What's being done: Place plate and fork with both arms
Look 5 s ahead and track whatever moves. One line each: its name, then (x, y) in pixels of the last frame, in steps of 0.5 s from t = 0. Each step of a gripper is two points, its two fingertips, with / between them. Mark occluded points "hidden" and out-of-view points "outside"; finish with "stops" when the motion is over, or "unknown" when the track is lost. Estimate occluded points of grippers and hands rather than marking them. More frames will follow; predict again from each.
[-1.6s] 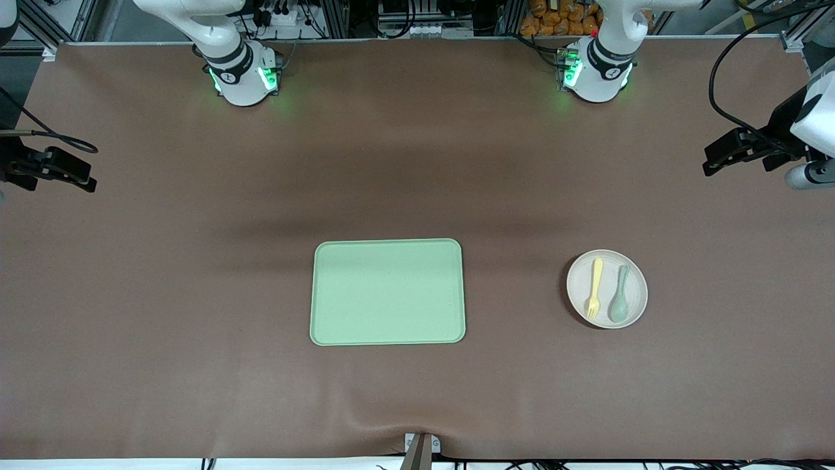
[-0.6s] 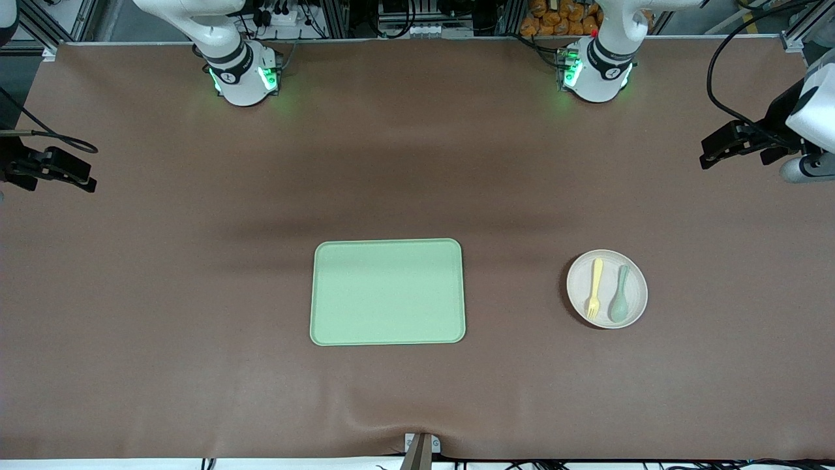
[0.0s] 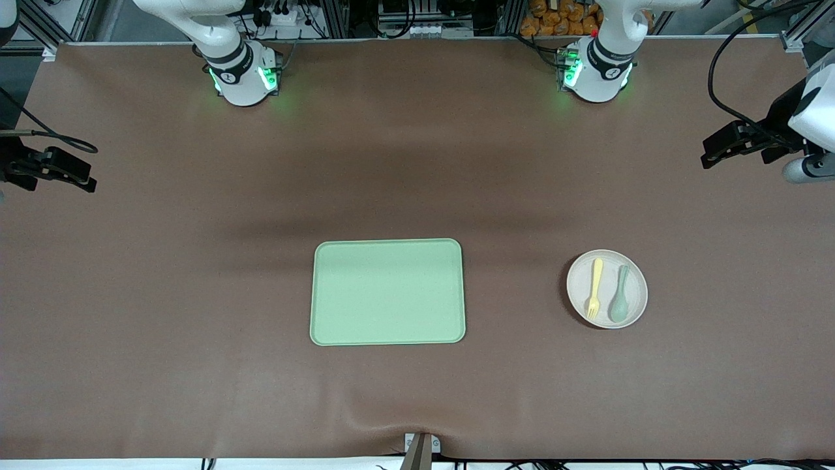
robot's left gripper: (706, 164)/(760, 159) (706, 164)/(760, 159) (704, 165)/(758, 160) (702, 171)/(755, 166) (691, 201)/(742, 196) (674, 233)/(722, 228) (668, 250)/(712, 244) (660, 262)/(701, 256) (655, 277)/(693, 270) (646, 282)/(683, 275) (640, 283)/(675, 276)

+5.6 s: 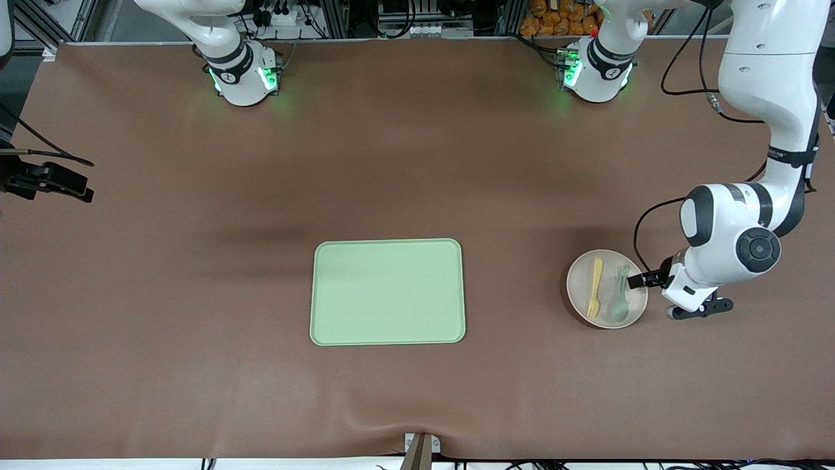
round beige plate: (607, 289) (607, 289) (607, 290) (606, 296) (597, 303) (586, 311) (529, 305) (475, 301) (437, 304) (429, 302) (421, 300)
yellow fork: (595, 289) (595, 289) (596, 290) (596, 296) (588, 303) (577, 311) (522, 305) (469, 302) (430, 305) (423, 303) (416, 301)
grey-green spoon: (620, 295) (620, 295) (620, 296) (621, 300) (613, 304) (603, 312) (548, 306) (495, 302) (455, 304) (446, 304) (437, 304)
robot's left gripper: (633, 284)/(667, 278) (633, 287)/(662, 281) (637, 286)/(650, 283) (638, 286)/(641, 286) (628, 290)/(630, 289) (620, 297)/(622, 296) (580, 298)/(581, 298) (511, 284)/(513, 283) (466, 285)/(468, 284) (451, 284)/(452, 283) (449, 283)/(454, 280)

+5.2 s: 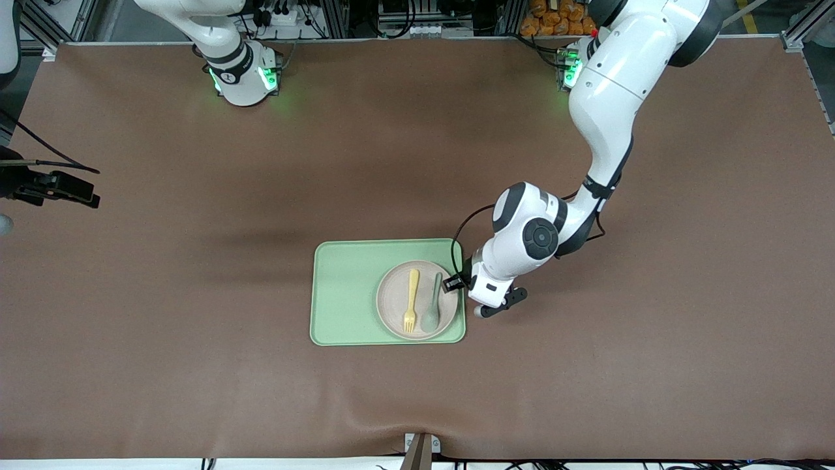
robot's left gripper: (445, 287)/(460, 280) (487, 290)/(523, 277) (584, 254)/(628, 242) (665, 207)/(715, 199) (687, 179)/(741, 172) (682, 184)/(735, 177) stops
robot's right gripper: (44, 201)/(95, 203) (72, 207)/(122, 205) (134, 245)/(178, 240) (222, 283)/(264, 282) (316, 308)/(355, 305) (359, 307)/(395, 306) (377, 301)/(409, 300) (391, 295)/(419, 293) (392, 294)/(416, 291) (394, 292)/(417, 290) (401, 288)/(421, 286)

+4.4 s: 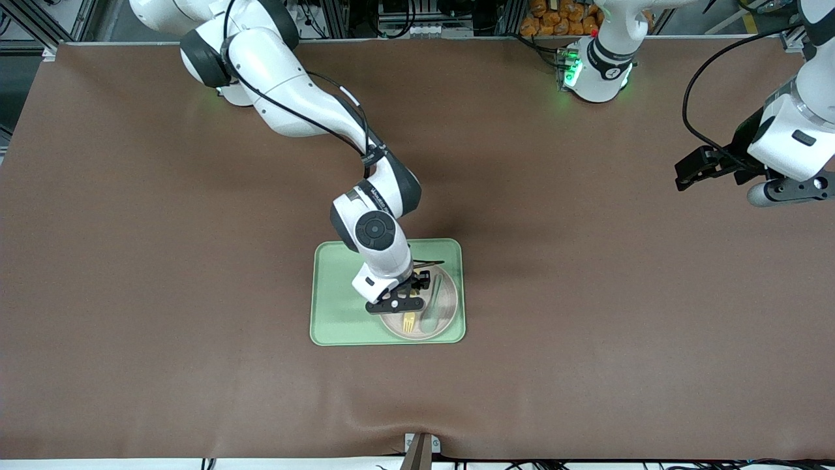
yellow fork: (412, 300) (412, 301) (413, 302) (413, 303) (410, 306) (382, 313) (356, 315) (350, 310) stops
robot's right gripper: (393, 293)/(417, 291) (401, 288)/(421, 286) (406, 287)/(417, 286) (408, 288)/(416, 287) (407, 291)/(415, 291) (380, 299)/(388, 299) (351, 300)/(360, 300) (342, 292)/(353, 292) (330, 291)/(365, 290) (292, 304)/(332, 306) (205, 305)/(249, 300)

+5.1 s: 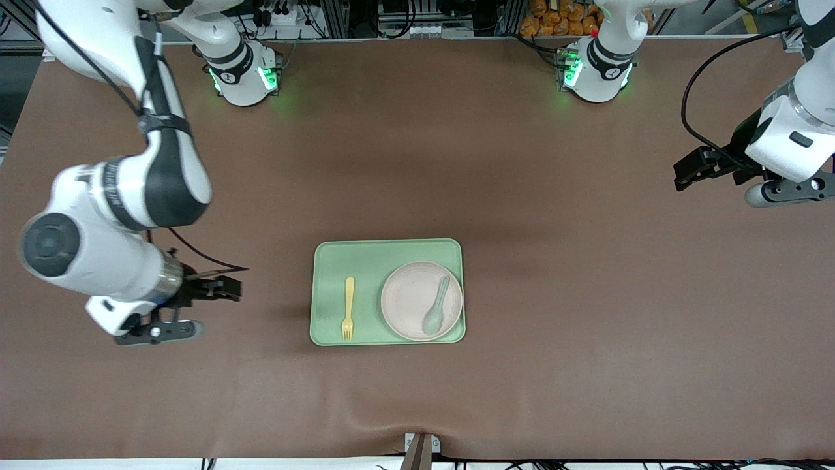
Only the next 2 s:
robot's right gripper: (191, 302)/(235, 296) (92, 258)/(140, 250) (52, 194)/(101, 186) (54, 181)/(106, 174) (41, 190)/(96, 183)

